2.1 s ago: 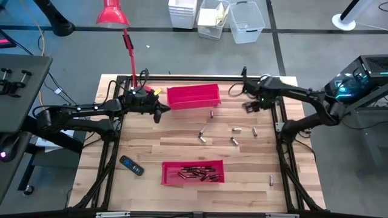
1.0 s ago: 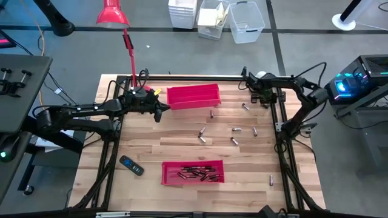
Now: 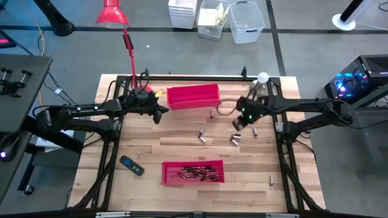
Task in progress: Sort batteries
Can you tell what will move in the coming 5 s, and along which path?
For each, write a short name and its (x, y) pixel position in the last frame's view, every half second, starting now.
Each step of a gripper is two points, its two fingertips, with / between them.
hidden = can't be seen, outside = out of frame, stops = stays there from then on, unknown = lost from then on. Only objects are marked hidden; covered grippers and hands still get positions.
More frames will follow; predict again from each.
black battery: hidden (231, 144) (231, 143) hidden hidden (212, 174) stops
robot's left gripper: (168, 110)/(168, 110) (168, 110)/(168, 110) (168, 109)/(168, 109) (168, 109)/(168, 109) (168, 111)/(168, 111) (169, 124)/(169, 125) (143, 114)/(146, 122) (140, 108)/(141, 116) (141, 114)/(142, 120) (147, 125)/(148, 125) (166, 110)/(167, 111)
robot's right gripper: (238, 123)/(241, 121) (234, 136)/(237, 129) (235, 137)/(235, 131) (228, 129)/(228, 128) (211, 162)/(210, 160) (208, 169)/(209, 164) (213, 153)/(214, 147) (204, 151)/(206, 146) (201, 147)/(204, 142) (208, 148)/(210, 143) (217, 129)/(221, 123)

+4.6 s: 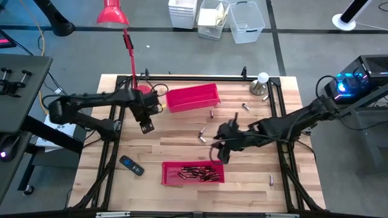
robot's left gripper: (148, 126)/(148, 127) (172, 104)/(172, 105) (183, 94)/(186, 100) (197, 121)/(199, 129) (205, 130)/(210, 136) (201, 126)/(207, 132) (200, 132)/(201, 133) (204, 113)/(204, 114) (188, 91)/(188, 93) (182, 90)/(184, 96) (162, 97)/(162, 97)
robot's right gripper: (211, 145)/(214, 139) (217, 127)/(220, 121) (216, 121)/(221, 116) (223, 113)/(227, 110) (225, 112)/(230, 108) (226, 112)/(231, 108) (228, 110)/(232, 106) (230, 106)/(235, 103) (230, 104)/(235, 101) (230, 98)/(236, 97) (227, 90)/(227, 90)

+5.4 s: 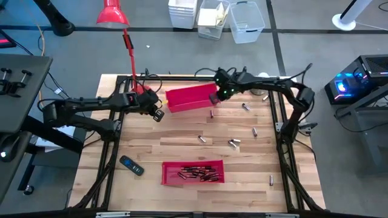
pink plastic bin: (193, 97) (184, 100) stops
silver battery: (202, 139) (202, 139) (202, 139) (202, 139) (202, 139) hidden (198, 119) hidden hidden (184, 100) (184, 99)
robot's left gripper: (157, 109)/(157, 109) (159, 108)/(159, 108) (161, 113)/(161, 113) (181, 127)/(181, 127) (205, 135)/(203, 139) (203, 137)/(200, 142) (197, 138)/(196, 139) (191, 95)/(191, 96) (189, 91)/(192, 99) (183, 88)/(185, 96) (167, 97)/(171, 103)
robot's right gripper: (219, 99)/(219, 98) (205, 101)/(205, 101) (216, 94)/(216, 94) (226, 102)/(226, 102) (229, 113)/(229, 113) (230, 114)/(230, 114) (229, 114)/(229, 114) (233, 104)/(233, 104) (232, 107)/(232, 107) (231, 120)/(231, 120) (238, 141)/(242, 137)

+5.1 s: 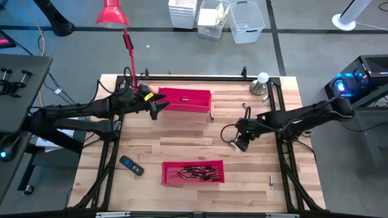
robot's left gripper: (166, 96)/(170, 102) (166, 96)/(169, 102) (165, 95)/(169, 101) (163, 90)/(168, 95) (160, 82)/(166, 88) (163, 85)/(168, 92) (163, 85)/(168, 92) (163, 85)/(168, 92) (162, 84)/(167, 91) (162, 83)/(167, 90) (160, 81)/(166, 87)
robot's right gripper: (237, 142)/(240, 138) (237, 142)/(238, 136) (237, 143)/(238, 137) (234, 137)/(234, 136) (201, 104)/(202, 104) (193, 98)/(198, 94) (222, 115)/(229, 109) (251, 130)/(258, 129) (250, 132)/(258, 131) (246, 130)/(247, 130) (210, 97)/(211, 97)

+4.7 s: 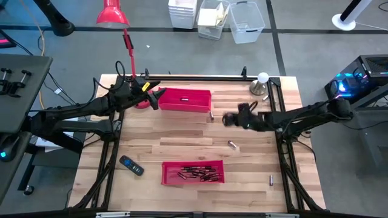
silver battery: (212, 116) (212, 116) (212, 116) (212, 116) hidden hidden (201, 101) (198, 103) stops
robot's right gripper: (225, 117)/(226, 117) (197, 93)/(200, 93) (200, 95)/(205, 91) (213, 121)/(219, 119) (207, 120)/(213, 118) (221, 128)/(222, 128) (206, 113)/(207, 112) (199, 101)/(203, 99) (221, 129)/(226, 124) (227, 146)/(233, 142) (232, 147)/(237, 143)

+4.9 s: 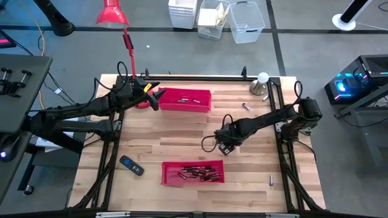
robot's left gripper: (160, 83)/(165, 89) (160, 83)/(165, 89) (159, 83)/(165, 89) (163, 84)/(169, 91) (167, 90)/(171, 97) (166, 87)/(169, 93) (162, 83)/(167, 87) stops
robot's right gripper: (230, 146)/(235, 142) (232, 147)/(237, 143) (219, 124)/(220, 123) (199, 100)/(202, 99) (224, 99)/(229, 97) (242, 105)/(247, 104) (245, 107)/(249, 105) (243, 109)/(246, 107) (216, 97)/(217, 97) (199, 96)/(203, 94) (241, 83)/(248, 83)

